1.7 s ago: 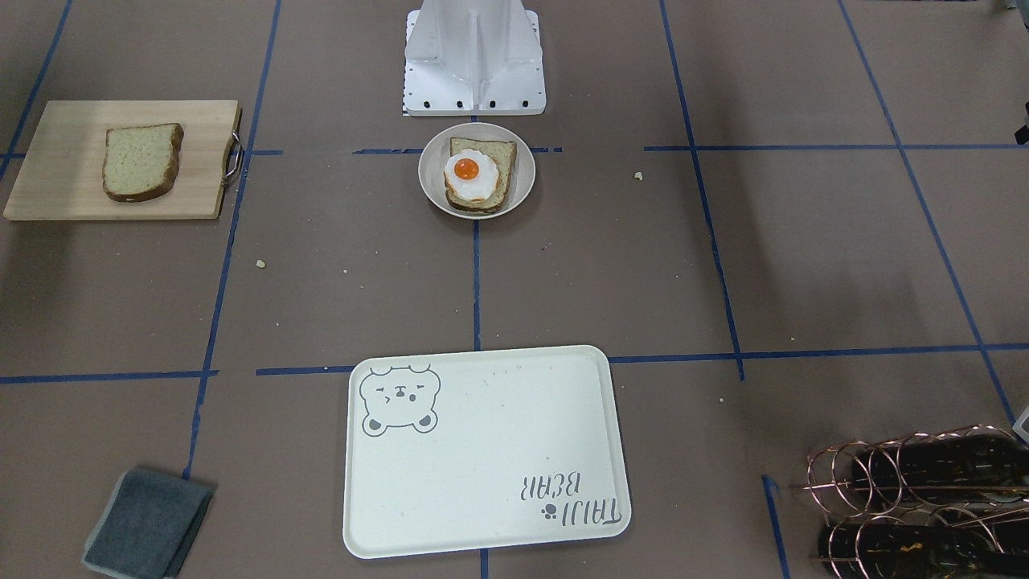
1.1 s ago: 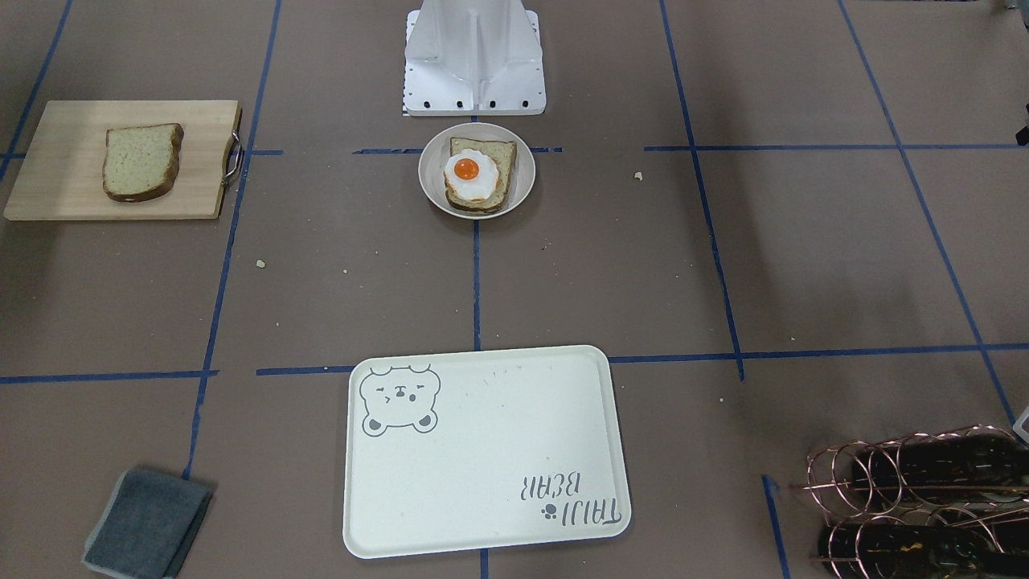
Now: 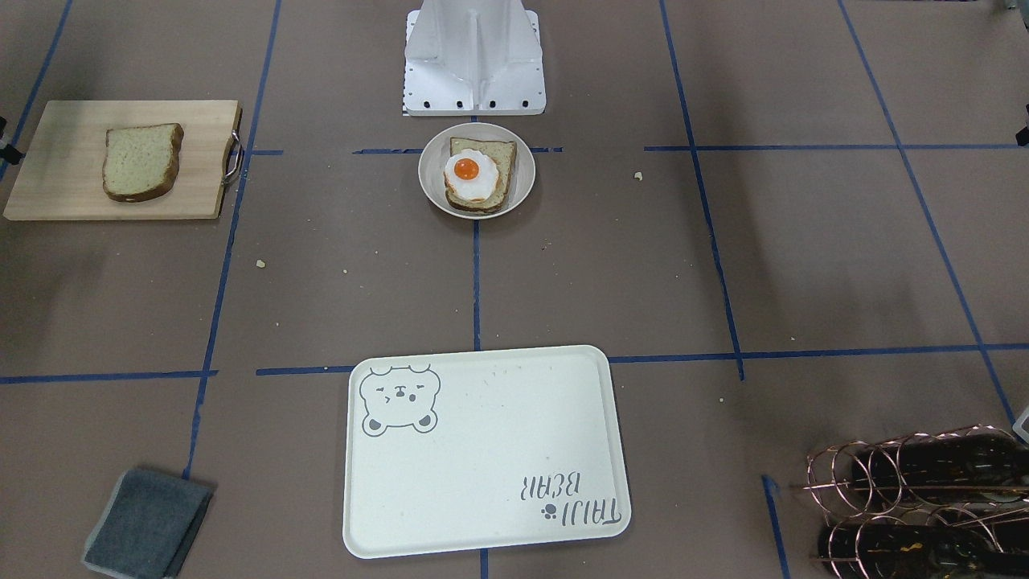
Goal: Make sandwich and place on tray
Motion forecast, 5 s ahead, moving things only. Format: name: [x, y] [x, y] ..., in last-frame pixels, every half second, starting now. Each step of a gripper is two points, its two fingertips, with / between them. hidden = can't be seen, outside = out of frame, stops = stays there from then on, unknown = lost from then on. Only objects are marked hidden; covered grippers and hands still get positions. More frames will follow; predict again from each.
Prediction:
plain bread slice: [141, 161] [141, 161] [141, 161] [141, 161] [141, 161] [141, 161] [141, 161] [141, 161] [154, 157] [170, 152] [278, 153]
robot's right gripper: [46, 164]/outside [94, 163]/[47, 175] [110, 158]/[71, 170] [110, 157]/[76, 169] [120, 158]/[89, 170] [122, 158]/[94, 169] [124, 159]/[101, 169] [125, 162]/[107, 169] [118, 168]/[115, 169] [139, 153]/[136, 155] [207, 149]/[205, 151]

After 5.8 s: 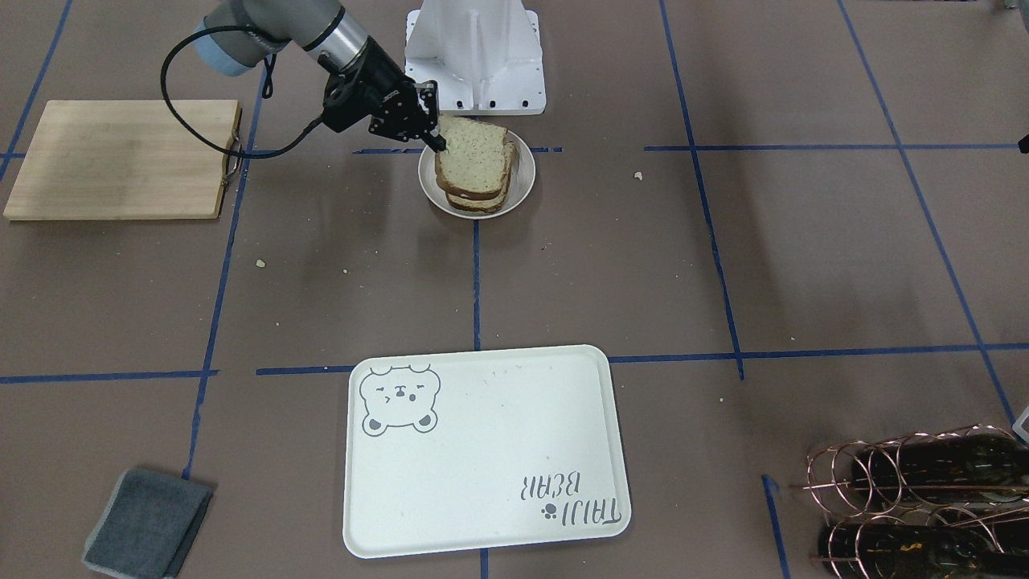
robot's left gripper: outside/[1021, 147] outside/[1022, 148] outside/[1022, 149] outside/[1023, 151] outside outside outside/[1014, 193] [971, 243]/[904, 206] [745, 207]/[697, 175] [635, 189]/[589, 176] [564, 176]/[535, 171]
robot's right gripper: [439, 150]/[437, 151] [455, 147]/[453, 148] [450, 153]/[436, 158] [445, 132]/[397, 144] [349, 187]/[289, 196] [115, 237]/[36, 253] outside outside outside outside outside

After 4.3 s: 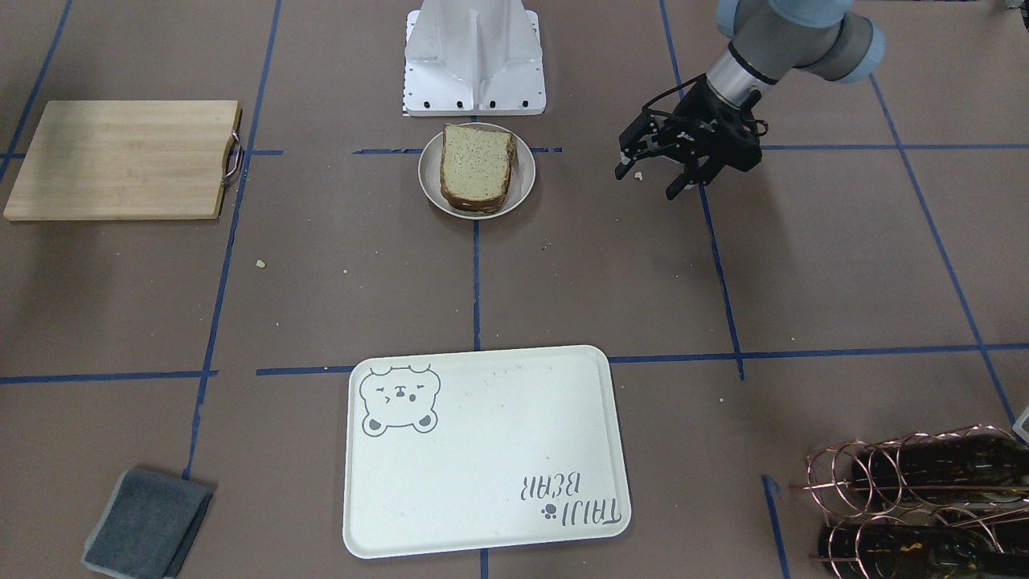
plain bread slice: [476, 164] [476, 164] [476, 164] [475, 175] [472, 221] [468, 267] [467, 314] [468, 362] [469, 411] [469, 425] [469, 425]
round white plate: [476, 170] [476, 170] [476, 170] [475, 181] [473, 226] [471, 271] [469, 316] [469, 361] [469, 407] [469, 420] [469, 420]
bread slice with fried egg: [478, 174] [478, 174] [478, 174] [477, 184] [474, 230] [471, 275] [469, 299] hidden hidden hidden hidden
robot's left gripper: [670, 196]/[624, 176] [591, 176]/[551, 167] [549, 179]/[524, 174] [540, 175]/[522, 172] [528, 171]/[526, 171] [534, 218]/[532, 218] [541, 346]/[539, 346] [548, 401]/[545, 401] [553, 401]/[534, 400] [631, 357]/[571, 344] [810, 267]/[741, 246]

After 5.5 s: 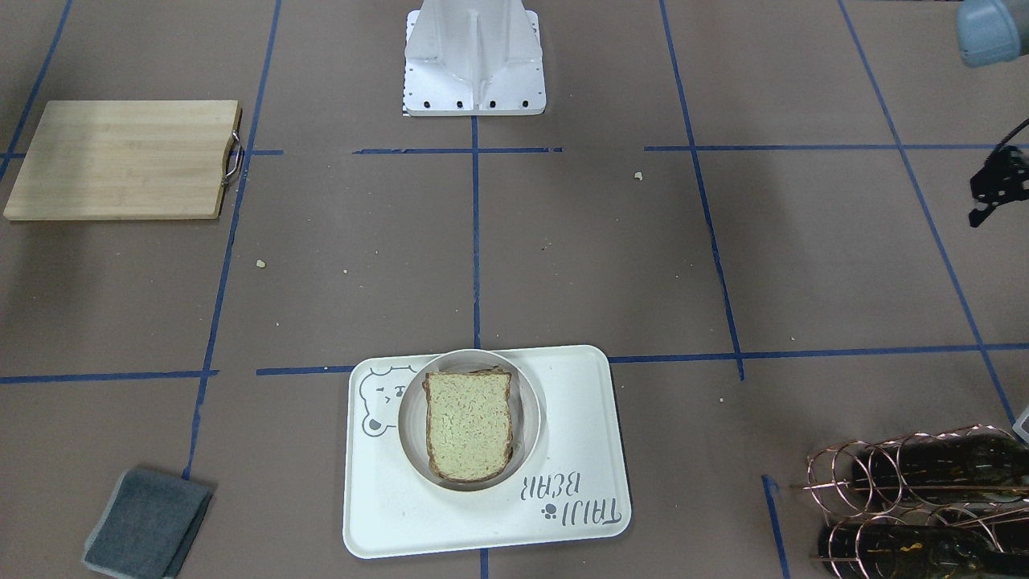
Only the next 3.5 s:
robot's left gripper: outside/[977, 220] outside outside outside outside outside stops

